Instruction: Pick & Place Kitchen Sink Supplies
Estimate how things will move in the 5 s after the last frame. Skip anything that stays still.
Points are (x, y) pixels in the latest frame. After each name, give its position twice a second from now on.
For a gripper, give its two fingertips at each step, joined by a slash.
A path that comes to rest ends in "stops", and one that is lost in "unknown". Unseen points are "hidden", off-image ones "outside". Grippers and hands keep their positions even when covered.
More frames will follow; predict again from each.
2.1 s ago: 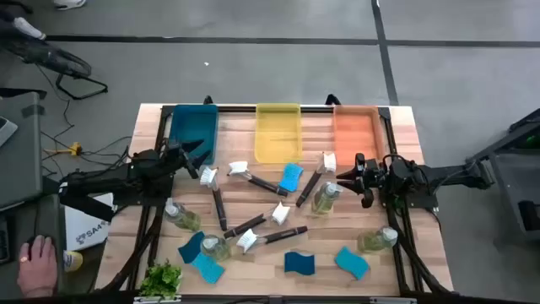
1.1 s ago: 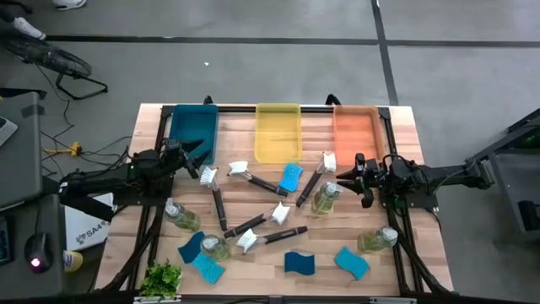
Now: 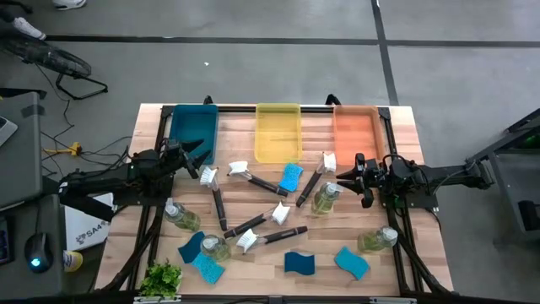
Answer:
robot's right gripper: (336, 182)/(336, 177) (337, 180)/(336, 175) (337, 167)/(338, 163) (343, 163)/(344, 159) (354, 166)/(355, 162) (350, 194)/(351, 189) (344, 201)/(345, 188) (336, 202)/(334, 182) (327, 205)/(324, 185) stops

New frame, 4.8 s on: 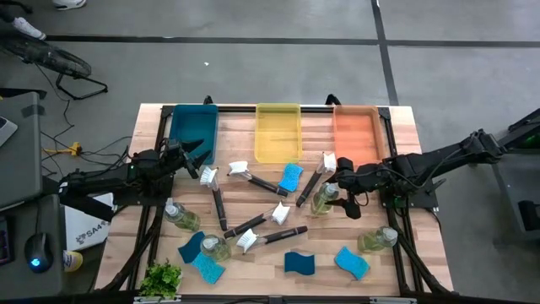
clear green soap bottle: (325, 198) (325, 198) (325, 197) (329, 189) (339, 165) (351, 137) (363, 119) (370, 115) (372, 113) (369, 109) (369, 110)
robot's right gripper: (324, 203)/(322, 186) (324, 202)/(322, 185) (323, 200)/(322, 184) (326, 196)/(325, 179) (334, 165)/(340, 149) (347, 131)/(359, 119) (359, 111)/(375, 104) (366, 103)/(383, 99) (363, 94)/(381, 91) (358, 96)/(374, 94) (362, 96)/(378, 95)

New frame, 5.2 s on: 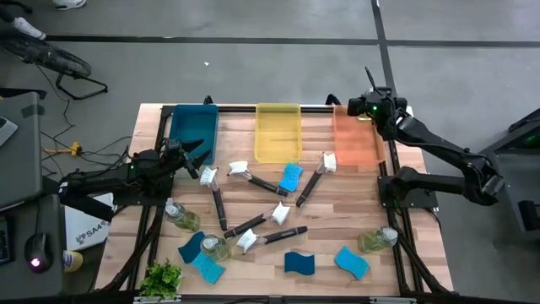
robot's right gripper: (362, 94)/(378, 94) (363, 96)/(379, 98) (372, 96)/(388, 100) (370, 97)/(385, 102) (372, 95)/(387, 101) (371, 96)/(387, 102) (369, 98)/(385, 103) (369, 99)/(386, 103) (364, 101)/(385, 104) (365, 104)/(386, 105) (369, 109)/(388, 109)

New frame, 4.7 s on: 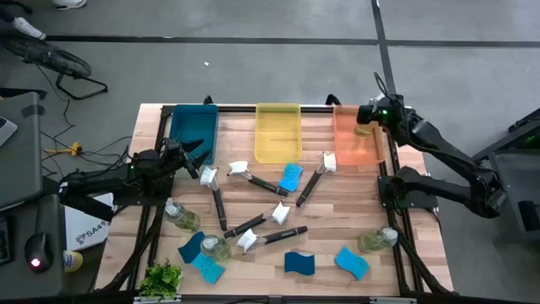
robot's right gripper: (367, 106)/(387, 107) (365, 113)/(383, 111) (353, 143)/(361, 132) (366, 166)/(369, 152) (395, 177)/(396, 160) (400, 176)/(399, 158) (379, 157)/(380, 141) (351, 159)/(354, 140) (357, 181)/(368, 168) (370, 206)/(387, 196) (379, 230)/(401, 221)

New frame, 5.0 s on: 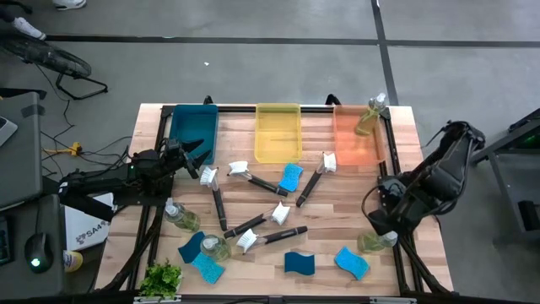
clear green soap bottle: (376, 240) (376, 240) (376, 240) (376, 240) hidden hidden hidden hidden hidden (373, 237) (362, 218)
robot's right gripper: (379, 230)/(401, 221) (374, 240)/(398, 232) (373, 242)/(397, 236) (372, 238)/(396, 232) (374, 241)/(398, 234) (371, 243)/(394, 237) (374, 241)/(393, 236) (375, 241)/(393, 236) (375, 240)/(392, 234) (372, 235)/(389, 229) (364, 219)/(379, 212)

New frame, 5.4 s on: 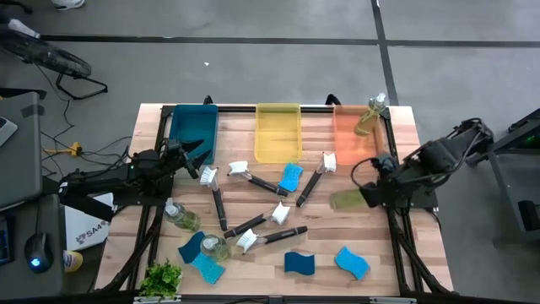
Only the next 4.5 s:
clear green soap bottle: (353, 198) (350, 168) (350, 145) (354, 131) (356, 126) (352, 120) (344, 106) (340, 101) (336, 104) (335, 108)
robot's right gripper: (365, 194)/(378, 186) (369, 169)/(380, 161) (366, 145)/(379, 138) (359, 128)/(375, 126) (357, 124)/(373, 124) (358, 119)/(374, 118) (344, 100)/(360, 97) (342, 96)/(357, 91) (344, 101)/(355, 90) (344, 109)/(352, 94)

